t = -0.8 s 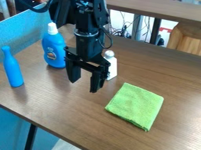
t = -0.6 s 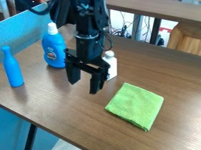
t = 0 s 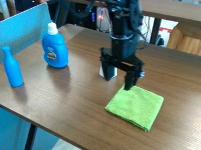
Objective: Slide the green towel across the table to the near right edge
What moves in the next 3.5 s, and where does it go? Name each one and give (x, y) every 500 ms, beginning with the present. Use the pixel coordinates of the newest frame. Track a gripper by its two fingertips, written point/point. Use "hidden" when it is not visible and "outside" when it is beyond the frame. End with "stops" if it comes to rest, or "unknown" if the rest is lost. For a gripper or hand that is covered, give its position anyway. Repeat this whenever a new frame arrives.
green towel: (135, 106) (136, 106) (140, 109) (144, 112) (148, 114) (183, 138) (168, 147) (168, 147)
black robot gripper: (108, 80)/(127, 90) (123, 85)/(143, 95) (127, 93)/(147, 103) (131, 100)/(152, 111) (135, 107)/(156, 118) (170, 132)/(194, 144) (157, 145)/(187, 149) (139, 126)/(167, 138)

